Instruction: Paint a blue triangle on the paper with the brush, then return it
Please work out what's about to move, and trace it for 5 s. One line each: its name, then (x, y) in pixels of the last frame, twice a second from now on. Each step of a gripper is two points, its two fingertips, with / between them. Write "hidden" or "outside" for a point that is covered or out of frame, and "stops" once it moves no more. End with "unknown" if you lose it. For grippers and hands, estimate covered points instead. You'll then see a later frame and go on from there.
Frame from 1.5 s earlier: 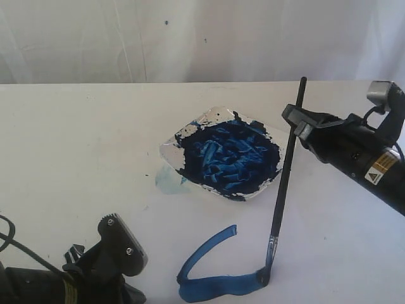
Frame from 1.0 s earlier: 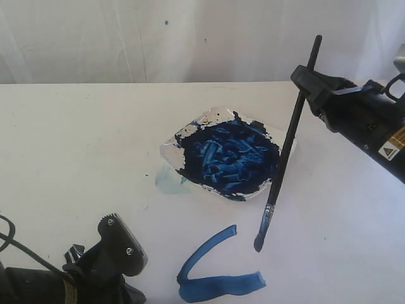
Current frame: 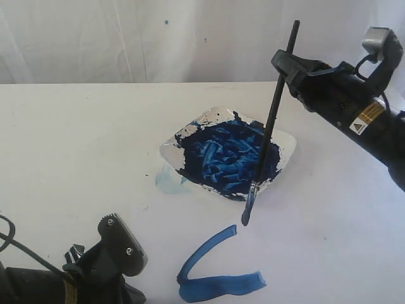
black paintbrush: (271, 123) (264, 131) (257, 139) (256, 146) (256, 154) (258, 163) (263, 174) (265, 181) (266, 177) (268, 174) (270, 168)
robot's right gripper: (275, 56)/(279, 58) (257, 68)/(260, 69) (256, 77)/(260, 78) (254, 77)/(257, 78) (253, 91)/(256, 92) (254, 94)/(258, 95) (257, 108)/(261, 108) (260, 110)/(263, 111) (263, 119)/(267, 119) (266, 114)/(270, 115) (268, 97)/(273, 98)

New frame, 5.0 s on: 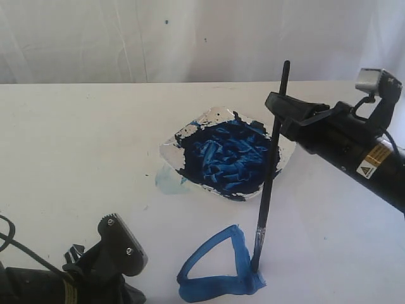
black paintbrush: (270, 168) (276, 129) (281, 90) (286, 69) (290, 76) (282, 89) (262, 100) (250, 103) (243, 112) stops
robot's right gripper: (268, 97)/(273, 98) (299, 36)/(303, 38) (332, 15)/(335, 20) (327, 24)/(328, 29) (343, 39)/(342, 44) (332, 51)/(331, 56) (295, 57)/(296, 62) (285, 60)/(286, 64) (271, 70)/(272, 74) (264, 67)/(265, 70) (267, 72)/(269, 75)

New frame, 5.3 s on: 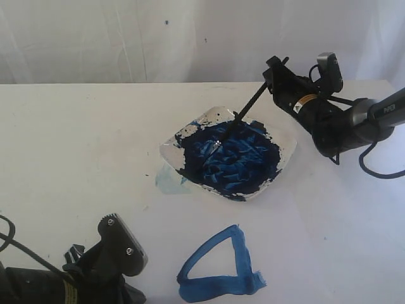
black paintbrush: (244, 111) (242, 119) (243, 122) (246, 125) (247, 127) (249, 120) (257, 129) (264, 136) (267, 137) (262, 138) (258, 139)
robot's right gripper: (267, 73)/(269, 76) (265, 84)/(267, 88) (268, 86)/(270, 90) (273, 91)/(275, 95) (273, 93)/(275, 99) (272, 85)/(275, 90) (272, 95)/(276, 99) (272, 98)/(276, 101) (278, 98)/(283, 102) (277, 92)/(282, 97) (278, 60)/(288, 68)

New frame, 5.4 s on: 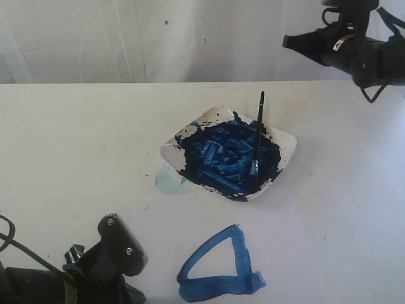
robot's right gripper: (311, 41)/(312, 41) (333, 68)/(334, 68) (381, 36)/(381, 36) outside outside outside outside outside outside outside outside

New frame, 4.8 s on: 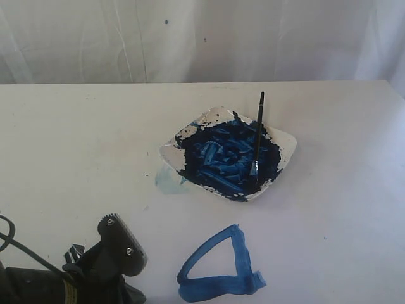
robot's left gripper: (141, 301)/(143, 303) (141, 301)/(143, 303) (141, 301)/(143, 303) (141, 301)/(143, 303) (141, 301)/(143, 303) (147, 262)/(149, 264) (77, 292)/(79, 295) outside outside outside outside

